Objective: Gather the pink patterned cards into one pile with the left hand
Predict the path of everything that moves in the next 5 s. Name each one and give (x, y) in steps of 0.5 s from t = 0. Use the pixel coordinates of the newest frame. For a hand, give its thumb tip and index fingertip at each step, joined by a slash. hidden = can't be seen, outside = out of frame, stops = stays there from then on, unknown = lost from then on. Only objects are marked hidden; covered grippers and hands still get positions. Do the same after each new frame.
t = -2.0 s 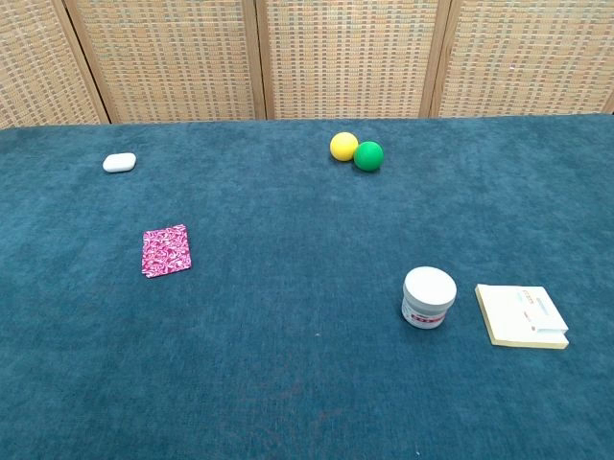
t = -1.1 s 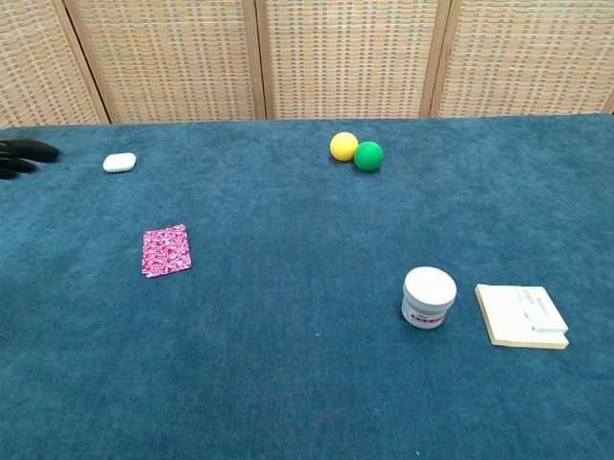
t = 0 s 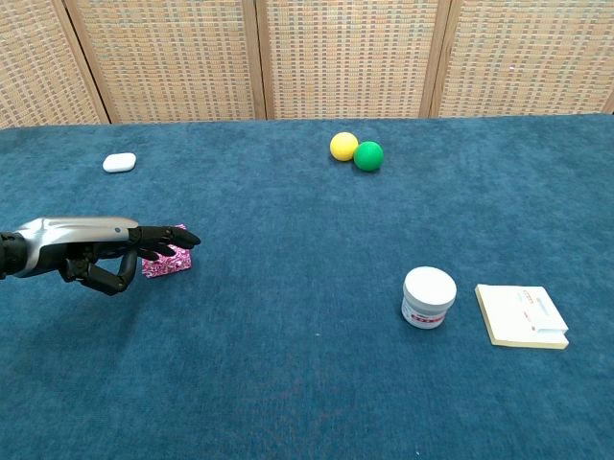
pink patterned card: (166, 251) (177, 263) (183, 295) (183, 295) (183, 295) (183, 295) (182, 295) (177, 294) stops
pink patterned card: hidden (167, 252) (168, 254) (168, 254) (168, 254) (168, 254) (166, 254) (152, 252) (113, 247) (78, 245) (71, 244)
silver and black robot hand: (132, 252)/(158, 258) (146, 265)/(171, 274) (145, 300)/(178, 308) (139, 288)/(178, 295) (139, 236)/(171, 246) (152, 228)/(174, 241) (147, 236)/(168, 250) (130, 237)/(151, 250) (89, 237)/(110, 249) (57, 218)/(75, 228) (63, 216)/(67, 171)

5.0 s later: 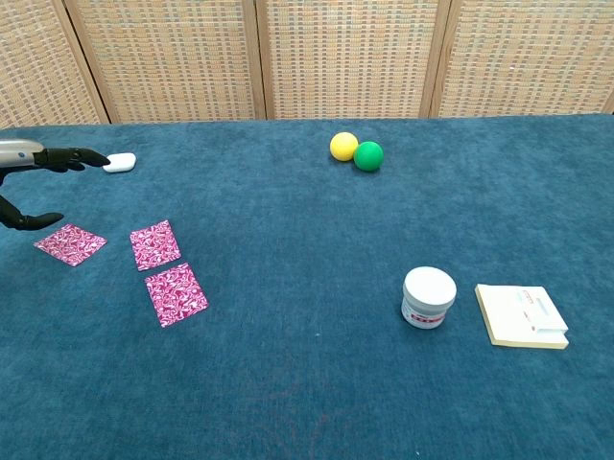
pink patterned card: (155, 245) (155, 245) (155, 245) (155, 245) (155, 245) (155, 244) (155, 245) (155, 245) (155, 245) (148, 243) (111, 207)
silver and black robot hand: (63, 216)/(67, 171) (101, 226)/(130, 192) (112, 243)/(158, 201) (128, 253)/(180, 211) (145, 263)/(195, 226) (147, 264)/(191, 233) (137, 262)/(183, 230) (127, 264)/(179, 226) (132, 265)/(184, 231) (132, 261)/(164, 233) (97, 219)/(122, 199)

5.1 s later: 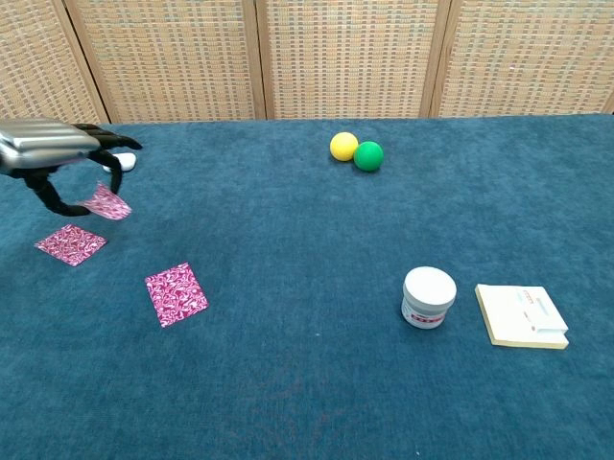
pink patterned card: (104, 200) (62, 229) (78, 240) (81, 239) (78, 241) (78, 241) (78, 241) (78, 241) hidden hidden hidden
silver and black robot hand: (90, 211)/(113, 193) (44, 236)/(67, 216) (65, 251)/(86, 231) (61, 252)/(101, 220) (49, 256)/(88, 224) (47, 231)/(87, 195) (133, 241)/(187, 195) (142, 293)/(202, 253) (143, 310)/(201, 272) (146, 313)/(201, 275) (149, 314)/(204, 279)

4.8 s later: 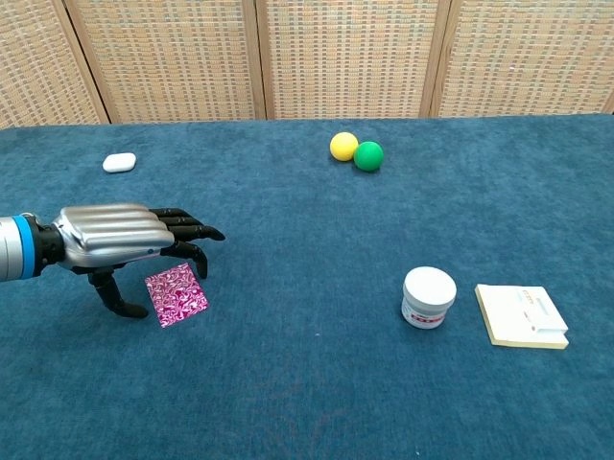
pink patterned card: (177, 294) (177, 294) (172, 294) (166, 281) (125, 247) (74, 238) (63, 240) (70, 239) (73, 239) (78, 238) (78, 238)
silver and black robot hand: (148, 314)/(203, 278) (152, 314)/(204, 280) (153, 306)/(190, 276) (145, 289)/(183, 263) (104, 258)/(141, 230) (53, 250)/(87, 221) (44, 252)/(76, 223) (51, 251)/(82, 223) (54, 250)/(83, 223) (51, 247)/(92, 208) (27, 227)/(76, 163)

